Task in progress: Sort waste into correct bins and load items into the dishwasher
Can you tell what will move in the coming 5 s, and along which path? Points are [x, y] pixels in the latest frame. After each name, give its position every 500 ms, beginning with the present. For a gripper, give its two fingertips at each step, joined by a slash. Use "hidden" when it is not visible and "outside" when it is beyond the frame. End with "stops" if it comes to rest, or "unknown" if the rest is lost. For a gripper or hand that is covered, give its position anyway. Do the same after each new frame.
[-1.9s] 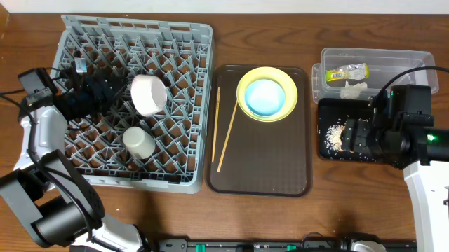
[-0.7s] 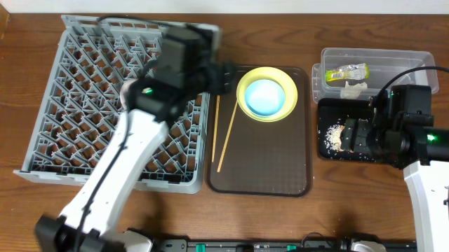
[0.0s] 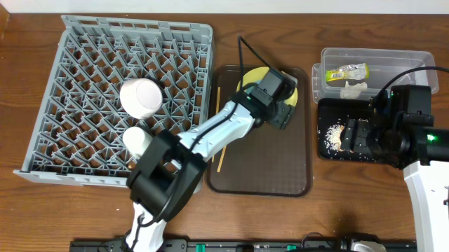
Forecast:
light blue bowl: [265, 97] [265, 97] [260, 97] [255, 97] [226, 63] [191, 50] [182, 59] [174, 62] [168, 67] [165, 75] [164, 79]
robot's left gripper: [271, 103]/[289, 114] [272, 108]/[280, 113] [268, 107]/[276, 112] [271, 108]/[272, 109] [254, 73]/[255, 73] [199, 47]/[199, 47] [184, 53]/[184, 53] [181, 57]/[181, 57] [153, 60]/[156, 56] [140, 59]/[145, 51] [178, 67]/[204, 65]

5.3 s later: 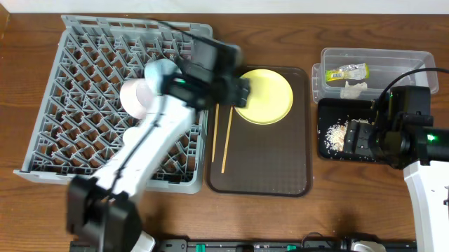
yellow plate: [262, 97] [262, 97] [260, 100] [254, 117] [259, 125] [259, 125] [260, 125] [261, 125] [266, 122] stops
wooden chopstick: [227, 136] [227, 136] [227, 136] [225, 136] [222, 138] [222, 138] [222, 138] [222, 138] [221, 138] [216, 138] [216, 138]
robot's left gripper: [225, 85]/[253, 92] [261, 107]/[283, 122] [267, 124]/[274, 129] [273, 136]/[274, 137] [270, 100]/[271, 100] [231, 95]/[232, 95] [227, 124]/[228, 124] [228, 141]/[229, 140] [234, 135]/[235, 135] [220, 130]/[227, 129] [218, 130]/[226, 130]

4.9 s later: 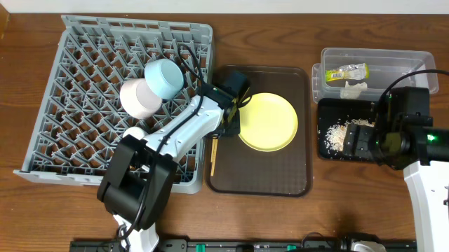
wooden chopstick: [216, 138] [216, 138] [216, 138] [217, 138] [221, 140] [225, 143] [216, 137] [194, 113] [199, 119] stops
robot's left gripper: [218, 130]/[225, 130] [219, 129]/[226, 129] [216, 128]/[224, 129] [218, 131]/[225, 132] [220, 134]/[223, 134] [225, 138]/[226, 138] [219, 117]/[220, 117] [191, 99]/[191, 100] [188, 100]/[199, 101] [219, 115]/[230, 115] [215, 121]/[225, 121]

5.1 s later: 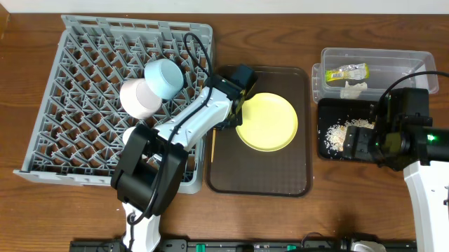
wooden chopstick: [215, 125] [215, 125] [216, 125] [221, 127] [219, 123] [201, 106] [187, 109] [190, 116] stops
robot's left gripper: [215, 120]/[225, 120] [214, 122]/[224, 122] [214, 124]/[223, 124] [222, 125]/[223, 125] [221, 124]/[222, 124] [194, 97]/[195, 97] [181, 101]/[192, 101] [200, 96]/[214, 97] [268, 121]/[285, 134] [277, 139]/[291, 151] [282, 145]/[283, 146]

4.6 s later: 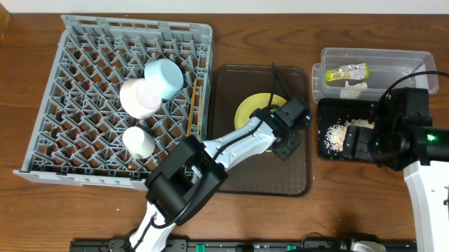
yellow plate: [266, 122] [259, 125] [258, 106] [220, 74] [196, 59] [189, 65] [195, 62] [196, 79] [198, 88] stops
robot's left gripper: [279, 141]/[288, 149] [281, 146]/[281, 147] [281, 111]/[282, 112] [219, 57]/[220, 57] [196, 49]/[196, 49] [198, 54]/[198, 54] [199, 45]/[199, 45] [199, 54]/[199, 54] [182, 71]/[195, 62] [128, 106]/[160, 97] [112, 141]/[146, 131]
robot's right gripper: [345, 144]/[380, 152] [345, 144]/[380, 152] [345, 144]/[380, 153] [345, 144]/[380, 153] [345, 144]/[380, 153] [345, 144]/[380, 153] [345, 144]/[380, 153] [345, 145]/[380, 153] [345, 140]/[380, 149] [327, 104]/[362, 105] [333, 134]/[371, 138]

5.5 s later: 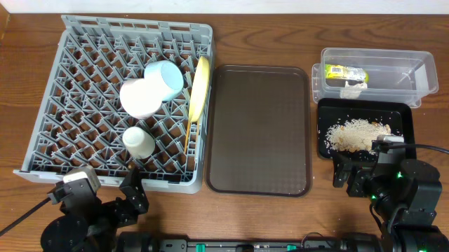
robot's left gripper: [98, 176]/[137, 166] [98, 178]/[138, 168] [98, 178]/[138, 168] [99, 178]/[138, 168] [99, 178]/[138, 168] [99, 178]/[138, 168] [95, 179]/[134, 168] [110, 149]/[143, 140] [122, 144]/[155, 140] stops
robot's right gripper: [336, 154]/[374, 157] [334, 161]/[372, 164] [340, 147]/[381, 147] [333, 139]/[376, 133] [325, 146]/[363, 141] stops

